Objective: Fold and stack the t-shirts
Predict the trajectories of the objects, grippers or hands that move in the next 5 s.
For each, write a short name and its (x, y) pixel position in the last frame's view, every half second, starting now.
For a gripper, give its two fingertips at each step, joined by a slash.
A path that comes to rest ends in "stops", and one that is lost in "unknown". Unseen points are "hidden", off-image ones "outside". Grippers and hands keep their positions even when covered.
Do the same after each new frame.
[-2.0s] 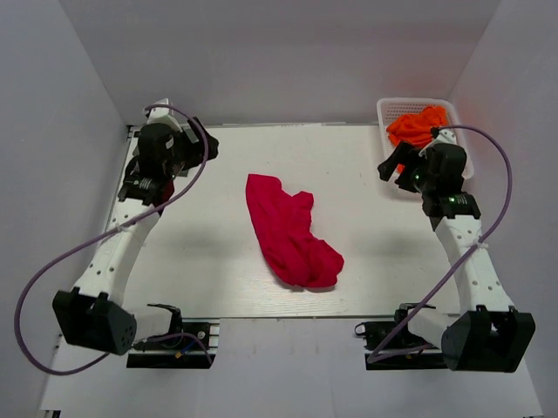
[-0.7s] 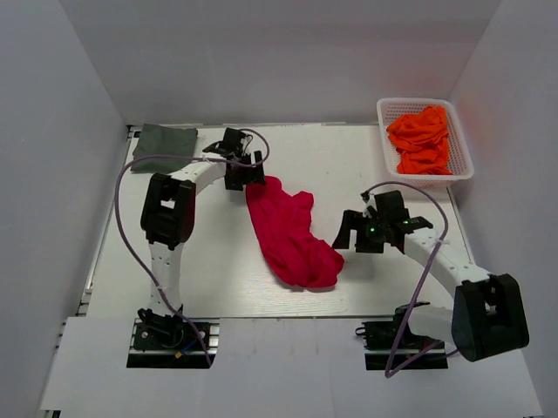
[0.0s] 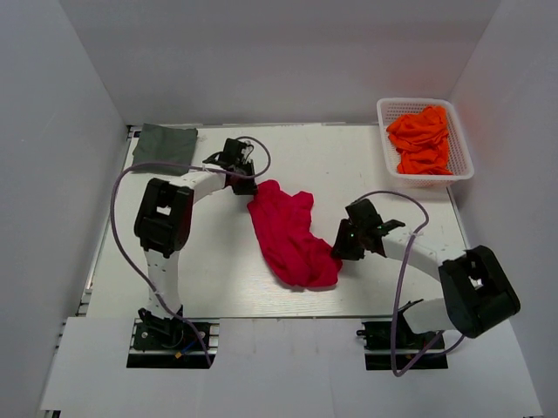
red t-shirt: (289, 235) (289, 221) (302, 183) (290, 175) (282, 192) (287, 207) (285, 200) (285, 200) (285, 200) (285, 200) (290, 196)
robot's left gripper: (256, 192)/(256, 192) (240, 150)/(240, 150) (175, 129)/(175, 129) (122, 122)/(122, 122) (84, 132)/(84, 132) (185, 153)/(185, 153) (189, 149)/(213, 142) (213, 195)/(239, 190) (237, 261)/(259, 259) (255, 258)/(255, 258) (258, 245)/(258, 245)
robot's right gripper: (331, 253)/(338, 255) (347, 224)/(347, 224) (407, 161)/(407, 161) (467, 130)/(467, 130) (468, 122)/(468, 122) (367, 139)/(367, 139) (330, 124)/(354, 127) (342, 177)/(368, 184) (349, 234)/(373, 246) (351, 245)/(371, 254) (355, 252)/(355, 252)

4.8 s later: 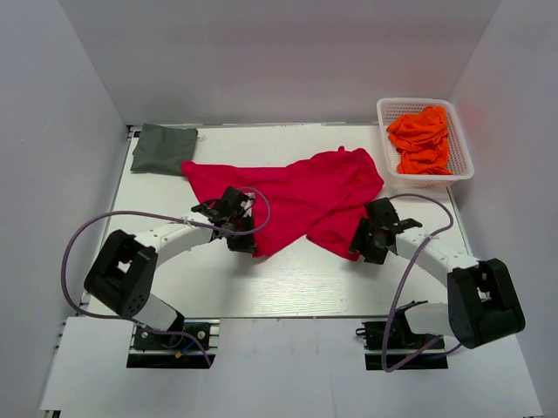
red t-shirt: (285, 200) (296, 190) (283, 180) (282, 191) (284, 208) (295, 250) (288, 255) stops
robot's left gripper: (257, 251)/(257, 251) (260, 207)/(260, 207) (210, 116)/(210, 116) (124, 104)/(124, 104) (84, 121)/(84, 121) (201, 162)/(201, 162) (218, 193)/(223, 191) (199, 210)/(224, 201) (201, 242)/(221, 233) (208, 238)/(218, 233) (203, 237)/(215, 230)
robot's right gripper: (350, 252)/(365, 259) (362, 229)/(362, 229) (426, 134)/(426, 134) (511, 122)/(511, 122) (545, 136)/(545, 136) (410, 152)/(410, 152) (367, 188)/(367, 188) (366, 187)/(366, 187) (366, 189)/(366, 189) stops

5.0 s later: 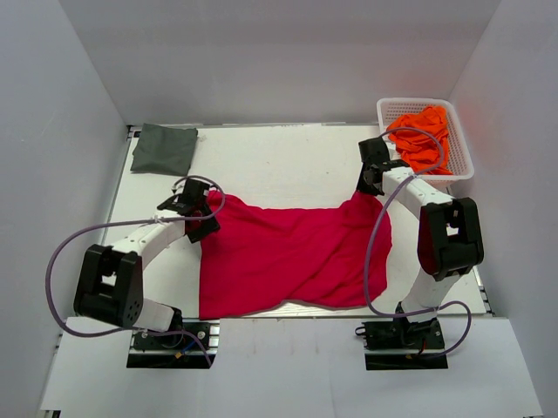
red t-shirt: (288, 255) (288, 255) (288, 255) (288, 255) (288, 255) (288, 255) (288, 254) (301, 219) (286, 180) (281, 215) (293, 263)
robot's left gripper: (203, 237)/(215, 230) (203, 238)/(215, 231) (204, 238)/(215, 232) (206, 239)/(212, 236) (207, 243)/(219, 238) (213, 240)/(223, 235) (215, 233)/(215, 233) (182, 152)/(182, 152) (111, 124)/(111, 124) (16, 136)/(16, 136) (106, 131)/(106, 131)
robot's right gripper: (368, 191)/(368, 191) (369, 192)/(369, 192) (371, 192)/(371, 192) (371, 192)/(371, 192) (371, 192)/(371, 192) (371, 193)/(371, 193) (373, 193)/(373, 193) (425, 154)/(425, 154) (499, 124)/(499, 124) outside (515, 118)/(515, 118)

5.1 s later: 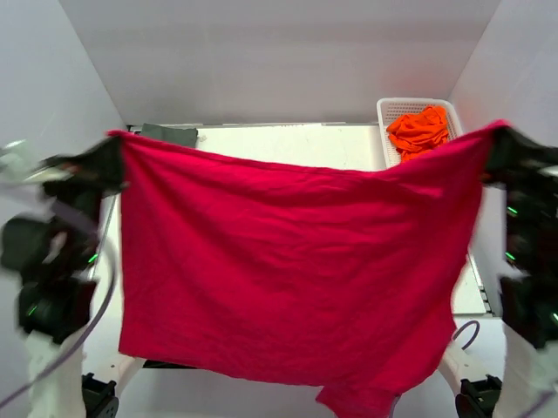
red t-shirt: (295, 268) (302, 249) (295, 234) (293, 216) (294, 225) (295, 234) (295, 234) (295, 233) (293, 229) (286, 226) (285, 226)
robot's left gripper: (117, 131)/(117, 131) (187, 161)/(187, 161) (198, 144)/(198, 144) (204, 144)/(204, 144) (190, 153)/(190, 153) (175, 199)/(195, 193) (180, 174)/(205, 162) (207, 180)/(229, 171) (194, 182)/(215, 170) (188, 168)/(210, 157) (167, 248)/(186, 226)
robot's right gripper: (501, 118)/(501, 118) (395, 142)/(395, 142) (374, 126)/(374, 126) (374, 125)/(374, 125) (387, 161)/(387, 161) (377, 213)/(386, 216) (372, 199)/(389, 205) (367, 198)/(374, 200) (364, 185)/(376, 189) (345, 165)/(370, 168) (336, 244)/(360, 248)

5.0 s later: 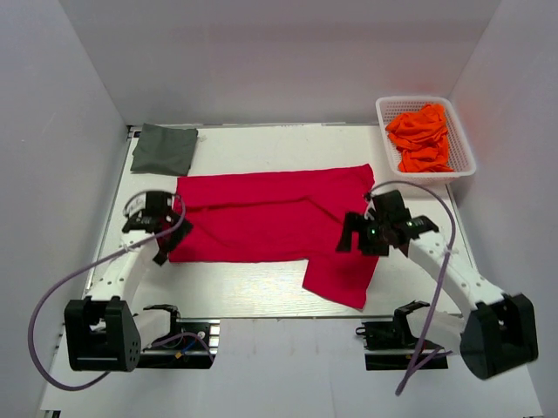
red t-shirt: (285, 226) (285, 226) (285, 226) (284, 221) (280, 210) (276, 195) (276, 195) (271, 208) (266, 222) (271, 227) (271, 227)
robot's left gripper: (167, 255)/(185, 233) (166, 269)/(176, 251) (173, 248)/(173, 248) (176, 249)/(176, 249) (173, 223)/(173, 223) (173, 195)/(173, 195) (164, 192)/(179, 171) (210, 183)/(229, 168) (236, 267)/(262, 259) (258, 246)/(284, 245) (214, 315)/(242, 307)
robot's right gripper: (337, 249)/(361, 252) (345, 276)/(370, 283) (343, 291)/(368, 299) (347, 282)/(347, 282) (350, 210)/(350, 210) (356, 162)/(356, 162) (341, 151)/(364, 160) (328, 200)/(351, 209) (297, 152)/(316, 160) (289, 140)/(309, 143) (290, 284)/(314, 283)

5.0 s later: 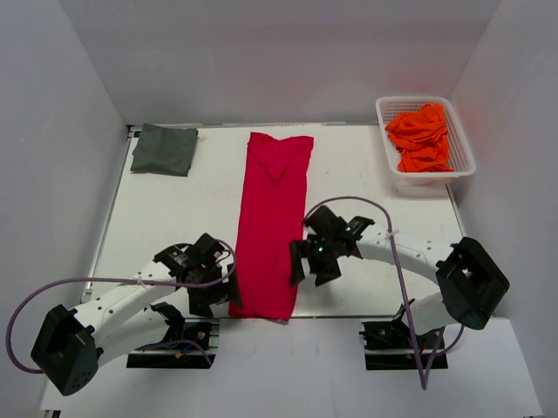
red t-shirt: (271, 227) (271, 227) (272, 217) (273, 205) (274, 194) (275, 189) (275, 189) (275, 189) (275, 191) (276, 204) (276, 224)
robot's left gripper: (214, 315)/(242, 307) (231, 312)/(242, 309) (240, 306)/(240, 306) (252, 259)/(252, 259) (256, 201)/(256, 201) (257, 192)/(257, 192) (246, 179)/(269, 168) (227, 231)/(252, 221) (245, 234)/(245, 234) (245, 244)/(245, 244) (243, 228)/(243, 228)
robot's right gripper: (290, 284)/(314, 283) (284, 311)/(300, 311) (287, 313)/(287, 313) (288, 261)/(288, 261) (294, 203)/(294, 203) (296, 191)/(296, 191) (290, 176)/(312, 181) (300, 225)/(321, 227) (295, 236)/(300, 237) (302, 254)/(302, 254) (298, 233)/(298, 233)

